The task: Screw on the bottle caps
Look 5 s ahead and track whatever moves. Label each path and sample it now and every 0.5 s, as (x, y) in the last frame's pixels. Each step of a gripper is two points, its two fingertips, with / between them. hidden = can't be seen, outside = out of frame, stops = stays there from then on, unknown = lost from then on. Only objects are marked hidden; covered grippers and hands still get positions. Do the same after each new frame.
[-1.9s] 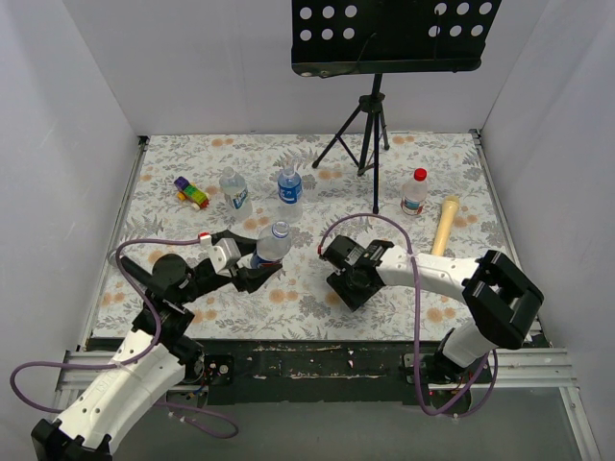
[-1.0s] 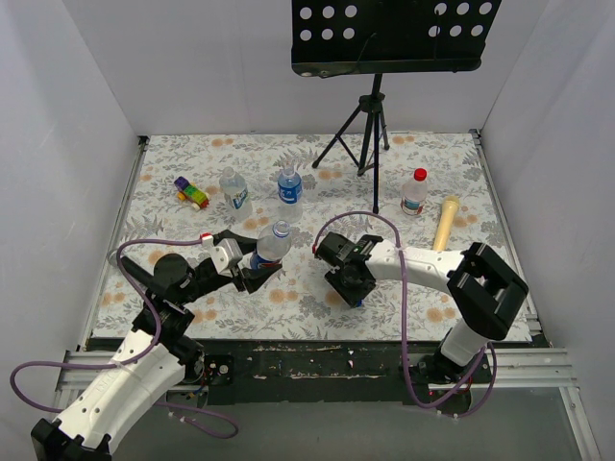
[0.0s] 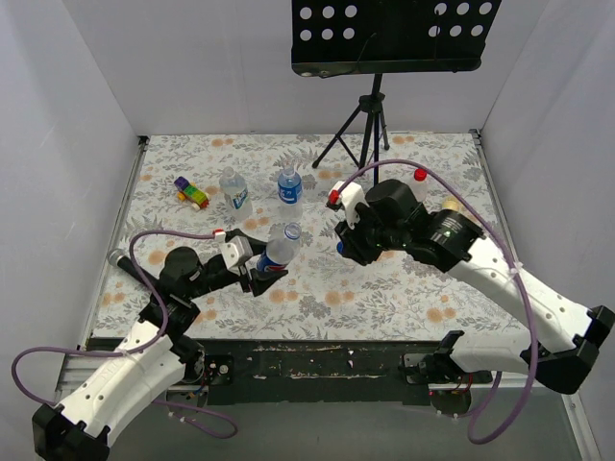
clear Pepsi bottle: (278, 253) (287, 264) (292, 270) (296, 273) (299, 276) (302, 276) (305, 275) (307, 269) (307, 264) stops
blue bottle cap: (341, 248) (335, 238) (329, 246) (327, 253) (326, 258) (329, 260) (332, 259) (334, 253) (334, 249) (332, 245) hidden
robot's left gripper: (278, 247)/(288, 270) (288, 259)/(295, 281) (292, 266)/(298, 288) (294, 271)/(299, 292) (297, 275)/(301, 296) (298, 275)/(301, 296) (305, 273)/(307, 294) (305, 263)/(308, 281) (308, 263)/(315, 281) (308, 260)/(317, 276) (307, 257)/(317, 272)
robot's right gripper: (343, 252)/(348, 244) (337, 244)/(339, 233) (330, 250)/(330, 239) (327, 257)/(327, 246) (329, 262)/(328, 251) (333, 266)/(331, 255) (336, 265)/(335, 254) (341, 257)/(342, 247) (336, 251)/(342, 244) (333, 246)/(340, 242) (331, 242)/(339, 239)

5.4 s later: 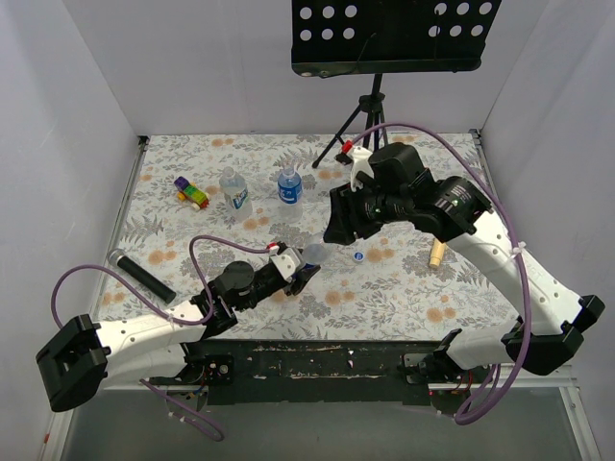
clear Pepsi bottle: (307, 257) (309, 256) (312, 255) (315, 258) (315, 259) (314, 258) (313, 258) (314, 260) (312, 254) (307, 245) (304, 241)
blue bottle cap: hidden (331, 230) (329, 230) (330, 232) (331, 234) (333, 234) (335, 236) (335, 238) (333, 231) (329, 221) (324, 217)
robot's left gripper: (310, 251)/(320, 266) (311, 250)/(321, 264) (315, 254)/(323, 268) (319, 257)/(326, 273) (320, 259)/(326, 275) (318, 255)/(325, 271) (313, 254)/(320, 271) (316, 259)/(322, 274) (312, 250)/(320, 265) (306, 235)/(318, 250) (298, 230)/(311, 243)
robot's right gripper: (324, 237)/(340, 229) (332, 231)/(348, 218) (346, 244)/(352, 217) (335, 241)/(335, 215) (332, 240)/(331, 223) (334, 236)/(333, 224) (336, 239)/(336, 229) (334, 241)/(334, 231) (333, 236)/(334, 226) (328, 223)/(333, 215) (320, 223)/(328, 219)

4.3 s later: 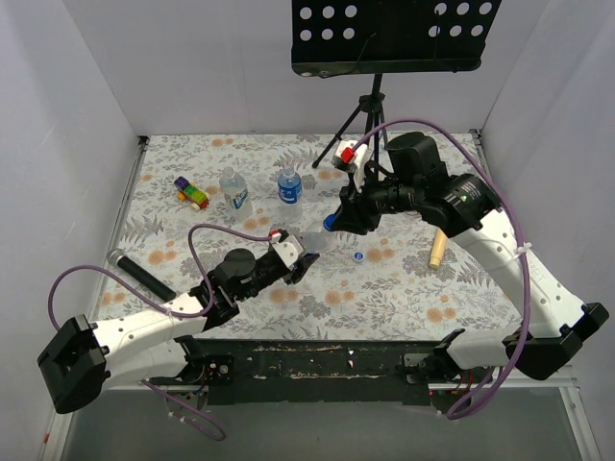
clear Pepsi bottle: (308, 246) (305, 242) (302, 239) (299, 235) (306, 240) (313, 245) (320, 250) (320, 250) (305, 244) (294, 238) (299, 231)
blue bottle cap: (331, 223) (326, 219) (321, 215) (316, 210) (322, 215) (328, 220) (334, 225) (334, 227) (322, 222) (312, 216) (316, 208)
robot's left gripper: (309, 239)/(320, 254) (300, 232)/(313, 246) (296, 229)/(310, 241) (300, 226)/(313, 236) (318, 227)/(326, 241) (325, 246)/(330, 261) (326, 248)/(330, 263) (326, 248)/(330, 264) (311, 240)/(320, 252) (287, 233)/(299, 243) (292, 216)/(305, 226)
robot's right gripper: (330, 225)/(334, 217) (322, 224)/(329, 219) (319, 220)/(328, 216) (315, 217)/(341, 202) (339, 218)/(349, 189) (336, 230)/(334, 203) (334, 233)/(331, 212) (332, 227)/(331, 218) (322, 221)/(324, 213) (310, 216)/(317, 212) (308, 219)/(332, 202)

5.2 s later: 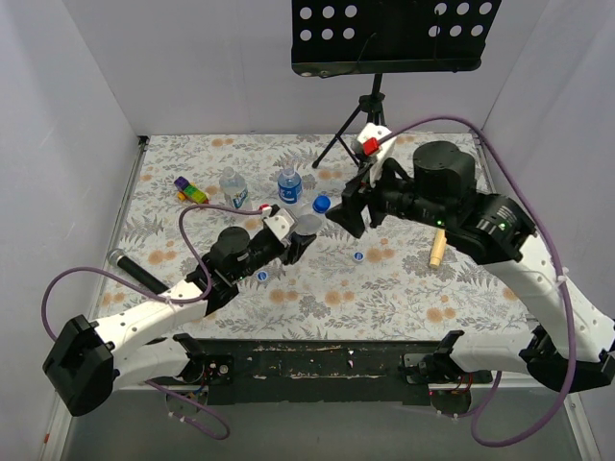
clear Pepsi bottle: (305, 228) (316, 250) (322, 261) (319, 259) (310, 255) (304, 247) (311, 243) (321, 256) (324, 264) (324, 264) (312, 256)
blue bottle cap: (321, 204) (335, 230) (341, 244) (337, 241) (330, 239) (327, 234) (333, 227) (341, 237) (343, 247) (341, 247) hidden
robot's left gripper: (306, 223)/(316, 235) (327, 252)/(330, 269) (329, 258)/(330, 275) (328, 259)/(330, 276) (305, 246)/(313, 259) (290, 238)/(300, 249) (305, 224)/(315, 237) (329, 254)/(331, 270) (331, 264)/(331, 281) (330, 265)/(330, 282) (313, 242)/(321, 256)
robot's right gripper: (325, 213)/(344, 186) (339, 254)/(339, 223) (337, 256)/(335, 231) (336, 249)/(335, 238) (325, 233)/(330, 225) (325, 231)/(333, 229) (332, 223)/(353, 202) (348, 260)/(352, 228) (343, 262)/(343, 232) (338, 254)/(337, 245) (330, 232)/(335, 225)

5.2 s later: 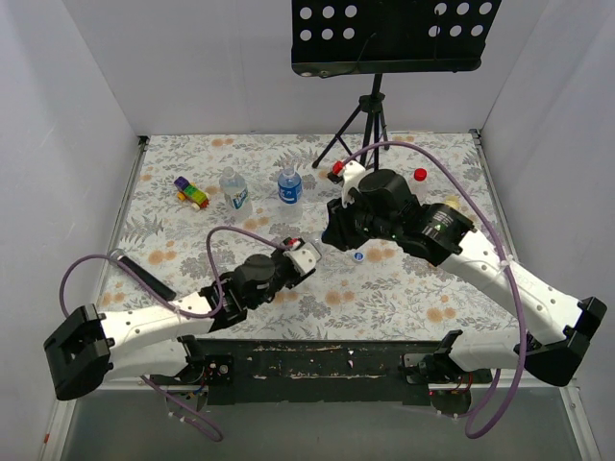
clear Pepsi bottle: (307, 252) (308, 247) (322, 251) (326, 275) (327, 278) (323, 263) (311, 253) (312, 243) (326, 270) (329, 279) (327, 277)
blue bottle cap: hidden hidden (336, 226) (340, 248) (339, 250) (335, 237) (331, 235) (335, 223) (346, 247) (346, 256) (343, 253)
robot's left gripper: (303, 245)/(312, 257) (303, 232)/(312, 243) (330, 255)/(332, 269) (334, 276)/(331, 291) (334, 278)/(331, 293) (329, 264)/(330, 279) (306, 249)/(314, 261) (310, 235)/(319, 247) (334, 267)/(335, 283) (336, 277)/(334, 294) (335, 275)/(334, 291)
robot's right gripper: (326, 235)/(333, 230) (327, 226)/(343, 217) (346, 238)/(355, 209) (343, 257)/(342, 232) (336, 256)/(335, 243) (334, 245)/(336, 234) (330, 233)/(338, 229) (332, 217)/(350, 204) (348, 248)/(355, 216) (343, 262)/(344, 235) (342, 252)/(342, 250)

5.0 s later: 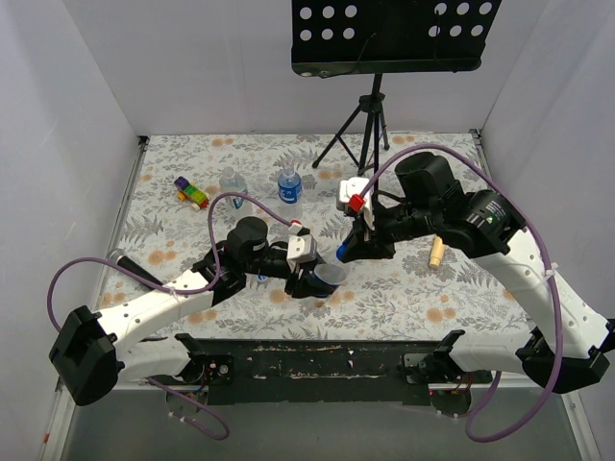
clear Pepsi bottle: (327, 277) (324, 256) (324, 246) (397, 221) (425, 209) stops
blue bottle cap: (343, 253) (339, 234) hidden hidden hidden hidden hidden (441, 183) hidden (441, 183) (441, 183)
robot's left gripper: (334, 273)/(334, 290) (323, 247)/(330, 261) (304, 224)/(331, 253) (278, 205)/(310, 223) (241, 188)/(278, 194) (240, 187)/(278, 194) (241, 187)/(279, 194) (240, 186)/(278, 194) (218, 181)/(257, 183) (206, 178)/(246, 178) (203, 176)/(242, 176)
robot's right gripper: (342, 251)/(342, 250) (337, 229)/(340, 224) (342, 224)/(347, 219) (405, 200)/(413, 197) (433, 186)/(441, 184) (431, 185)/(442, 183) (428, 187)/(450, 183) (425, 181)/(455, 176) (340, 183)/(366, 168) (287, 187)/(308, 172) (278, 173)/(294, 162)

